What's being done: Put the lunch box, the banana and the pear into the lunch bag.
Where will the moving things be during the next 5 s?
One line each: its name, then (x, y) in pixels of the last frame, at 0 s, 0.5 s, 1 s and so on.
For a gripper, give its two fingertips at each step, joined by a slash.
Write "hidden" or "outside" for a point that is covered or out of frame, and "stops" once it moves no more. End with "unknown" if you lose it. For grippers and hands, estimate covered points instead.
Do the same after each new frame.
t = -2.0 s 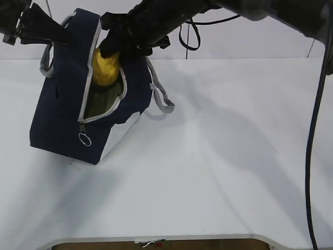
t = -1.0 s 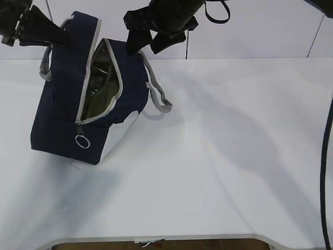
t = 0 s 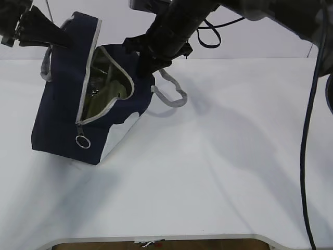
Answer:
navy and white lunch bag: (91, 94) (138, 89) (159, 91) (163, 93) (165, 93) stops
robot's left gripper: (68, 43)/(68, 43) (111, 50)/(111, 50) (134, 57)/(134, 57) (130, 58)/(134, 55) (123, 61)/(135, 50) (94, 47)/(110, 39) (55, 8)/(72, 2) outside stops
robot's right gripper: (140, 74)/(142, 74) (171, 51)/(172, 51) (188, 45)/(189, 45) (175, 45)/(193, 40) (177, 15)/(204, 9) outside outside (248, 27)/(273, 16) (243, 53)/(268, 42) (217, 110)/(238, 98) (183, 154)/(200, 140)

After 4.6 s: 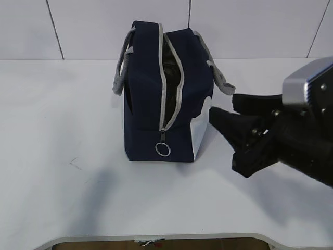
robot's right gripper: (212, 115)/(232, 103) (180, 159)/(197, 144) (168, 167)/(184, 154) (158, 160)/(174, 148) (155, 156)/(170, 144) (154, 161)/(167, 151) (157, 160)/(166, 153) (160, 159)/(168, 153) (163, 156)/(165, 154) (166, 154)/(166, 154) (166, 150)/(167, 149)

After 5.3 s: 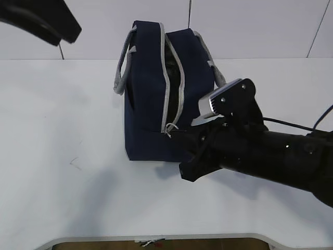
navy and white lunch bag: (167, 92) (169, 89) (170, 87) (165, 85) (163, 83) (163, 82) (160, 86) (154, 87) (145, 93) (137, 94) (135, 94)
robot's left gripper: (60, 38)/(75, 35) (49, 109)/(63, 112) (78, 122)/(90, 127) (121, 99)/(133, 105) (131, 85)/(144, 90) (135, 92)/(144, 95) (134, 101)/(134, 101) (127, 98)/(127, 98) (105, 104)/(105, 105) (98, 102)/(98, 102) (96, 101)/(96, 102)
robot's right gripper: (175, 137)/(175, 136) (186, 101)/(187, 101) (187, 45)/(188, 45) (171, 38)/(171, 38) (172, 40)/(173, 40) (171, 29)/(172, 29) (173, 21)/(174, 21) (169, 11)/(169, 11) (172, 8)/(172, 8) stops

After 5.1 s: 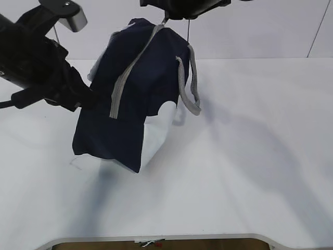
navy and white lunch bag: (135, 94) (133, 96) (133, 99) (133, 99) (131, 100) (127, 102) (131, 106) (125, 110) (122, 111) (121, 112) (114, 111)
robot's left gripper: (95, 101)/(95, 101) (97, 94)/(97, 94) (94, 107)/(94, 107) (94, 105)/(94, 105) (93, 106)/(93, 106) (87, 112)/(87, 112) (95, 118)/(97, 120) (79, 101)/(95, 107) (74, 39)/(91, 33) (102, 49)/(117, 45) (105, 57)/(106, 57)
robot's right gripper: (172, 13)/(173, 13) (157, 36)/(158, 36) (156, 27)/(157, 27) (163, 23)/(164, 24) (170, 17)/(171, 17) (164, 19)/(164, 19) (163, 29)/(163, 29) (153, 34)/(154, 34) (148, 33)/(149, 33) stops

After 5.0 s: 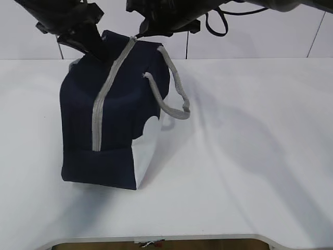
navy and white lunch bag: (113, 110) (108, 110) (107, 108) (106, 106) (104, 107) (103, 107) (102, 107) (105, 107) stops
robot's left gripper: (105, 55)/(105, 55) (102, 56)/(102, 56) (102, 54)/(102, 54) (97, 50)/(97, 50) (95, 50)/(95, 50) (94, 51)/(94, 51) (92, 50)/(94, 51) (82, 34)/(97, 38) (50, 10)/(71, 10) outside/(11, 19) outside
robot's right gripper: (146, 32)/(147, 32) (147, 28)/(148, 28) (161, 27)/(162, 27) (170, 50)/(170, 50) (172, 68)/(172, 68) (171, 68)/(173, 68) (165, 56)/(179, 59) (182, 23)/(198, 22) (214, 14)/(232, 10) (252, 2)/outside outside

